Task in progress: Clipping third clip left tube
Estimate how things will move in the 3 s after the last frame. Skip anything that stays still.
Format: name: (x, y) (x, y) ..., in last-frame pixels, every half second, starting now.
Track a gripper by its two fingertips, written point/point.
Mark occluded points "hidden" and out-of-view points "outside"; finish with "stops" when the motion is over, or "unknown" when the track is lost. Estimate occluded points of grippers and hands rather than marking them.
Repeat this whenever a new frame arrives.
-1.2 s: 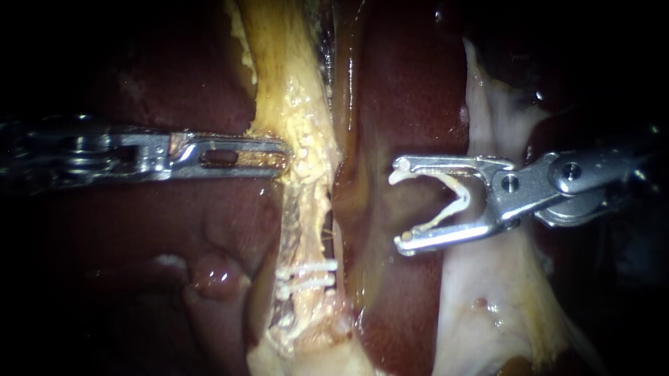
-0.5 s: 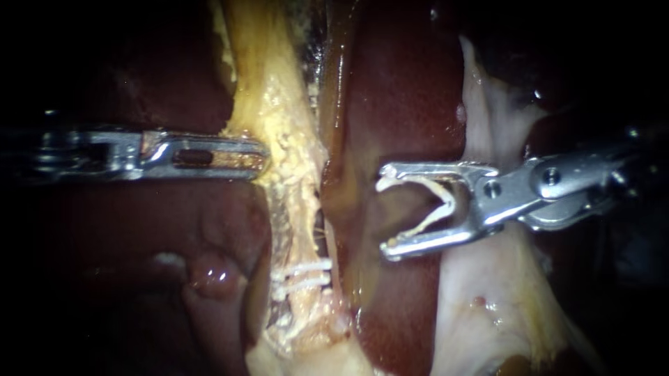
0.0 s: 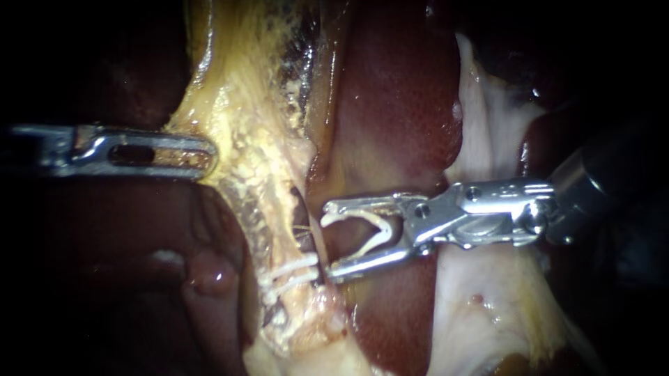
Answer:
white plastic clip: (362, 235) (333, 242) (314, 243) (300, 248) (287, 255) (258, 242) (253, 230)
yellow gallbladder tissue with duct: (259, 146) (255, 146) (254, 146) (251, 143) (246, 139) stops
left gripper: (217, 158)/(214, 164) (210, 161)/(207, 166) (210, 162)/(207, 167) (203, 155)/(199, 161) (193, 147)/(190, 153) stops
right gripper: (324, 207)/(329, 275) (297, 215)/(302, 279) (284, 219)/(284, 277) (274, 226)/(273, 284) (263, 235)/(263, 294) (223, 231)/(233, 274) (215, 226)/(223, 253)

